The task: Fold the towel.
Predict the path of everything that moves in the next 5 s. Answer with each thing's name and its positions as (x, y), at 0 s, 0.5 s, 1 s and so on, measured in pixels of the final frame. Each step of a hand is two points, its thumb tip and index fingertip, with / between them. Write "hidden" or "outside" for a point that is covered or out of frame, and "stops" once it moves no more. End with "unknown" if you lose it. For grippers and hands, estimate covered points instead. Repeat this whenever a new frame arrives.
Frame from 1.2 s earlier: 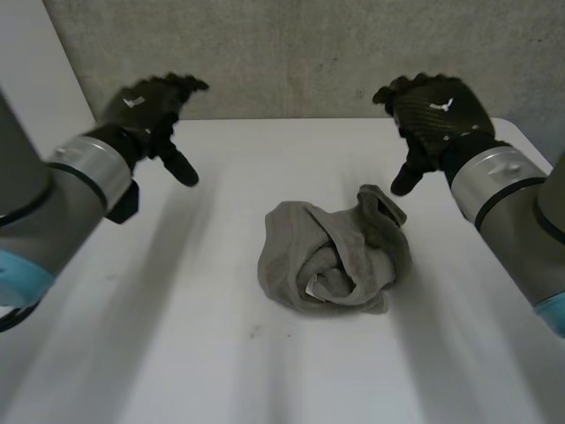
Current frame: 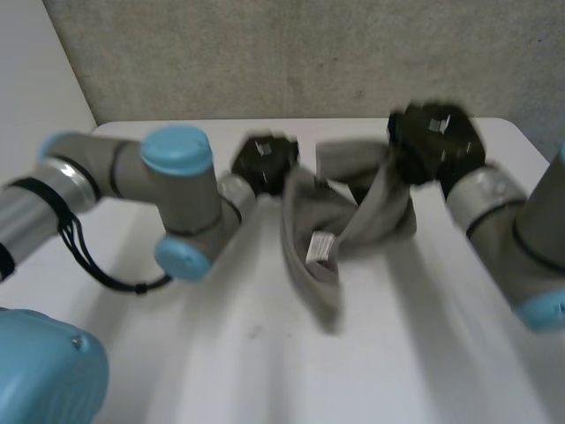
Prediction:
gray towel: (346, 214) (333, 226) (323, 234) (320, 235) (316, 235) (317, 235) (326, 234) (335, 234) (326, 197) (317, 160) (313, 163)
left robot hand: (286, 186)/(295, 159) (244, 248)/(257, 208) (214, 284)/(230, 239) (204, 284)/(220, 245) (195, 284)/(209, 252) (190, 285)/(204, 256) (194, 290)/(209, 258) (197, 295)/(215, 260) (169, 229)/(182, 202) (141, 163)/(149, 144) (137, 170)/(145, 154)
right robot hand: (402, 172)/(392, 147) (428, 240)/(408, 200) (436, 283)/(412, 237) (419, 289)/(397, 250) (402, 296)/(383, 263) (413, 285)/(400, 258) (469, 247)/(464, 224) (525, 210)/(529, 191) (507, 175)/(507, 156) (488, 139)/(485, 122) (484, 147)/(481, 131)

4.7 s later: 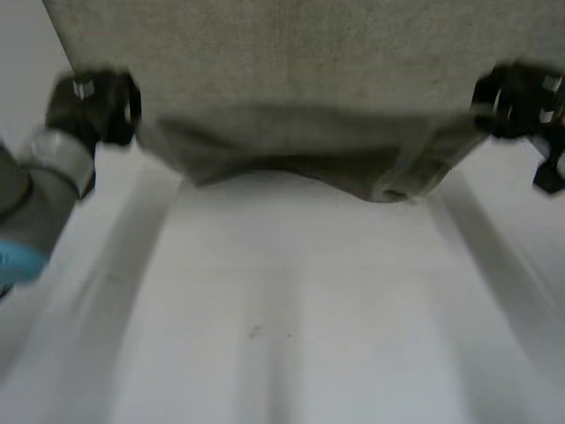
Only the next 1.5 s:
gray towel: (313, 146) (313, 174) (313, 203) (313, 231)
left robot hand: (130, 137)/(136, 121) (142, 193)/(150, 175) (155, 248)/(165, 229) (168, 304)/(179, 284)
right robot hand: (480, 125)/(477, 108) (487, 162)/(484, 146) (494, 200)/(491, 184) (501, 238)/(499, 223)

